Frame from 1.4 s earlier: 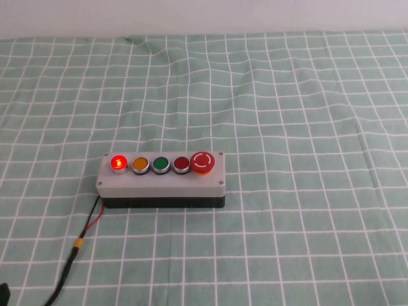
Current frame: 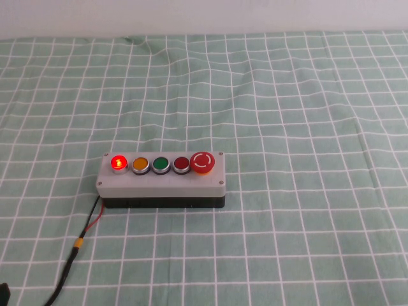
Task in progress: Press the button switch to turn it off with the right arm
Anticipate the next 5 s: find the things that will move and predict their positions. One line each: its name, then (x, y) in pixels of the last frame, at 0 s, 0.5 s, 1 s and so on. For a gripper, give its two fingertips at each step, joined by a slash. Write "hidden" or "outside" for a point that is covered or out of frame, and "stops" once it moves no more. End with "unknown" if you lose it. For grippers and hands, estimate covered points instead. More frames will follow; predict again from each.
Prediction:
robot's right gripper: outside outside outside outside outside (317, 22)/(317, 22) (131, 70)/(131, 70) (107, 136)/(107, 136) (111, 160)/(111, 160) (112, 160)/(112, 160) (94, 57)/(94, 57)

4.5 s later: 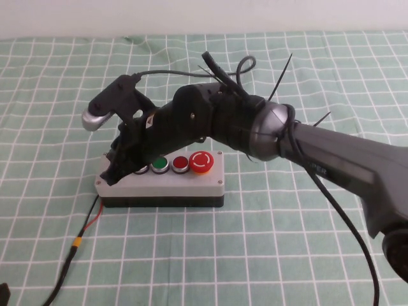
robot's right gripper: (112, 160)/(112, 160) (94, 57)/(94, 57) (170, 9)/(170, 9) (261, 96)/(261, 96) (380, 115)/(380, 115) (363, 143)/(363, 143) (392, 144)/(392, 144) outside outside outside outside

